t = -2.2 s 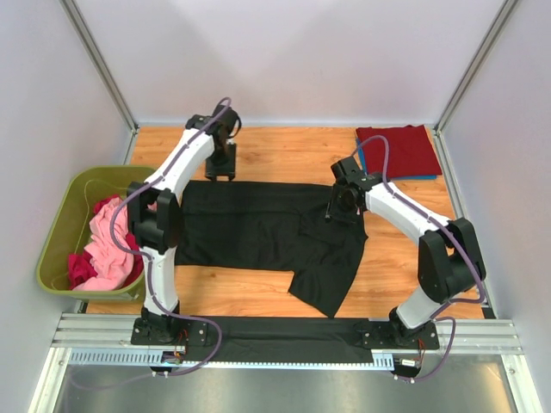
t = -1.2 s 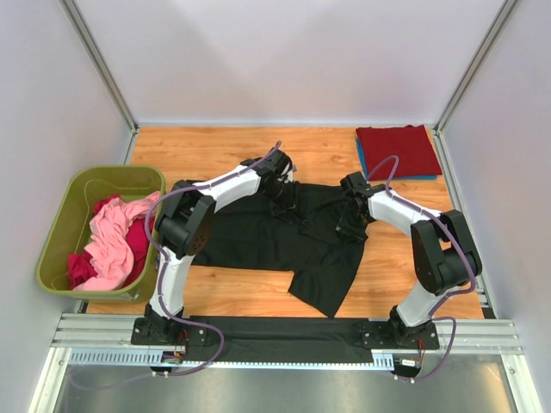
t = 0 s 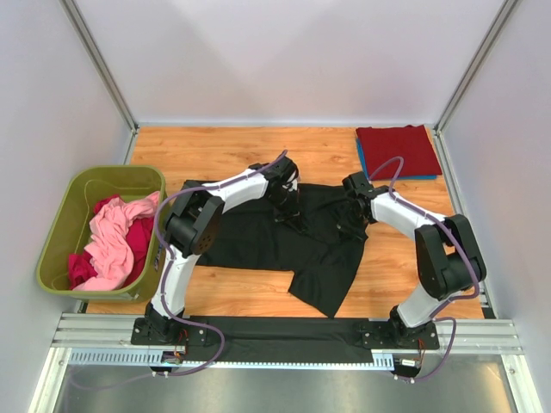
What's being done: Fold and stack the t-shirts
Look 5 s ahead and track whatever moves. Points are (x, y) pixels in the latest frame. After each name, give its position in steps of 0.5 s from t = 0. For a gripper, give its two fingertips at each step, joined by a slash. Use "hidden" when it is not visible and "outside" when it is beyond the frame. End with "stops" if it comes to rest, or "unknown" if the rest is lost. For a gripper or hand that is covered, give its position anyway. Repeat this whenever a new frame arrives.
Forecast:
robot's left gripper: (301, 230)/(301, 230) (296, 226)/(296, 226) (294, 226)/(301, 225) (297, 230)/(303, 229) (300, 230)/(300, 230) (292, 221)/(292, 221) (284, 234)/(284, 234) (267, 210)/(275, 210) (234, 198)/(241, 197) (230, 202)/(239, 201) (229, 192)/(240, 191)
robot's right gripper: (341, 237)/(341, 237) (339, 234)/(339, 234) (338, 234)/(338, 234) (337, 234)/(337, 234) (336, 235)/(336, 235) (332, 235)/(332, 235) (331, 245)/(333, 247) (359, 213)/(366, 218) (359, 207)/(363, 209) (382, 208)/(382, 208) (379, 203)/(379, 204)

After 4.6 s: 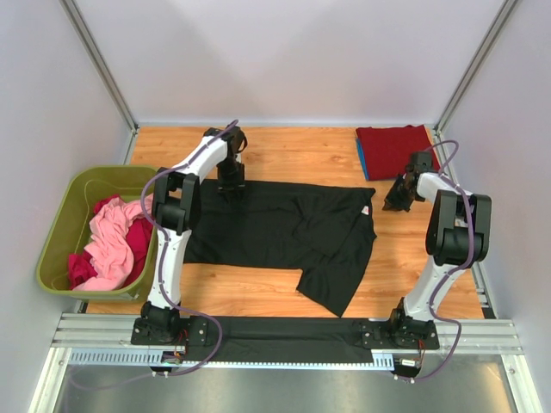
robot's left gripper: (231, 202)/(241, 201) (225, 191)/(235, 191) (204, 190)/(215, 190) (202, 186)/(213, 186) (203, 206)/(214, 205) (207, 211)/(207, 211) (200, 208)/(203, 208) (198, 200)/(208, 200) (213, 235)/(223, 234) (214, 240)/(224, 239) (215, 241)/(225, 240)
robot's right gripper: (385, 208)/(385, 208) (363, 198)/(364, 198) (364, 203)/(365, 203) (371, 204)/(372, 204) (361, 205)/(362, 206) (359, 218)/(360, 219) (360, 218)/(360, 219) (366, 220)/(376, 226) (352, 298)/(363, 305) (345, 303)/(352, 312) (352, 303)/(359, 312)

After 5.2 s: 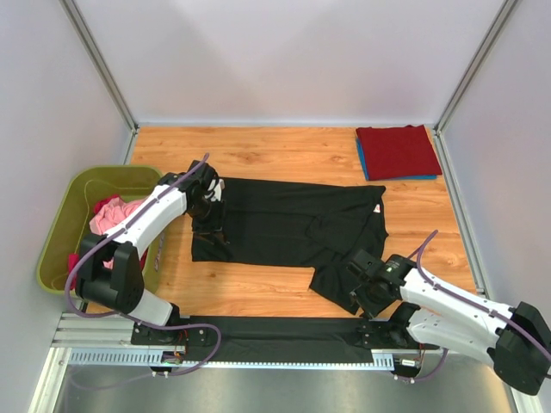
robot's left gripper: (215, 242)/(225, 241) (215, 242)/(225, 241) (218, 227)/(226, 222) (218, 230)/(223, 224) (197, 252)/(201, 244) (195, 262)/(198, 250) (197, 232)/(199, 221) (203, 249)/(207, 240) (212, 252)/(216, 244) (204, 262)/(207, 253) (202, 260)/(204, 249)
robot's right gripper: (355, 306)/(361, 314) (354, 308)/(355, 310) (354, 292)/(354, 292) (350, 259)/(350, 259) (343, 246)/(343, 246) (339, 246)/(339, 246) (341, 244)/(341, 244) (344, 239)/(344, 239) (356, 242)/(356, 242) stops

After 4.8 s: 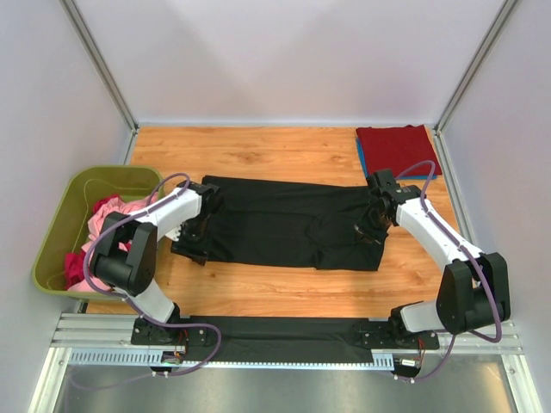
black t-shirt: (290, 224) (290, 224) (290, 224) (290, 222) (291, 219) (292, 215) (292, 211) stops
robot's left gripper: (201, 264)/(203, 253) (200, 262)/(202, 249) (200, 263)/(202, 251) (201, 258)/(202, 253) (201, 251)/(201, 251) (204, 226)/(204, 226) (207, 204)/(207, 204) (207, 200)/(207, 200) (207, 202)/(207, 202) (199, 180)/(204, 174) (211, 217)/(221, 215)
robot's right gripper: (356, 241)/(356, 241) (357, 240)/(357, 240) (358, 238)/(358, 238) (359, 238)/(359, 238) (361, 236)/(361, 236) (369, 223)/(369, 223) (372, 198)/(372, 198) (365, 192)/(365, 192) (361, 186)/(362, 187) (368, 186)/(376, 189) (362, 233)/(368, 237)

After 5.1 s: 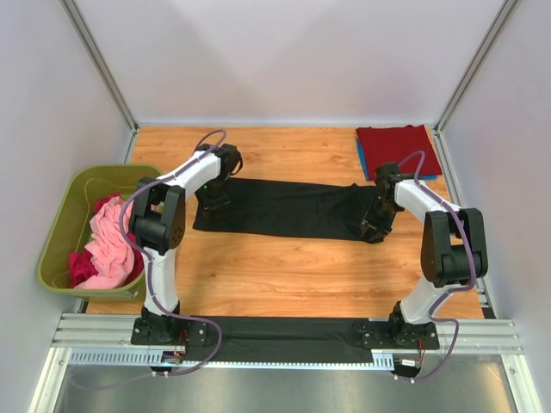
black t-shirt: (291, 209) (290, 211) (290, 212) (290, 212) (294, 212) (297, 212) (295, 212) (287, 216) (279, 219) stops
robot's left gripper: (205, 220)/(214, 217) (193, 233)/(201, 232) (194, 218)/(204, 214) (196, 208)/(205, 204) (201, 241)/(210, 237) (221, 198)/(230, 194) (227, 200)/(235, 199) (208, 211)/(216, 210) (195, 209)/(206, 208) (220, 202)/(233, 200) (206, 205)/(219, 201)
robot's right gripper: (364, 235)/(371, 238) (375, 243)/(381, 245) (379, 245)/(385, 247) (369, 229)/(374, 232) (372, 231)/(377, 234) (377, 216)/(384, 219) (376, 205)/(385, 209) (380, 235)/(385, 237) (383, 224)/(387, 226) (358, 195)/(363, 201) (349, 196)/(355, 202)

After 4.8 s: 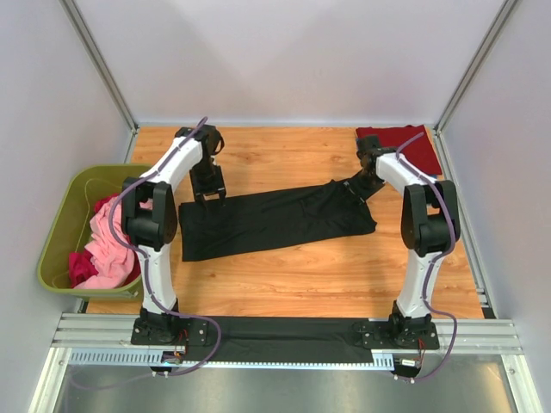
black t-shirt: (279, 219) (277, 213) (270, 202) (269, 201) (269, 201) (270, 201) (273, 198) (275, 196) (275, 199) (275, 206) (275, 208)
robot's left gripper: (208, 209)/(221, 206) (200, 197)/(213, 195) (206, 215)/(218, 214) (234, 242)/(243, 243) (230, 256)/(237, 256) (233, 261)/(239, 260) (245, 250)/(255, 248) (234, 249)/(242, 250) (235, 265)/(241, 266) (244, 279)/(252, 279) (221, 244)/(232, 244)
robot's right gripper: (348, 197)/(353, 203) (344, 181)/(351, 186) (319, 151)/(327, 157) (326, 141)/(336, 147) (351, 165)/(358, 170) (357, 171)/(361, 174) (360, 161)/(360, 161) (354, 152)/(360, 157) (367, 136)/(374, 141) (365, 188)/(373, 195) (291, 228)/(301, 234)

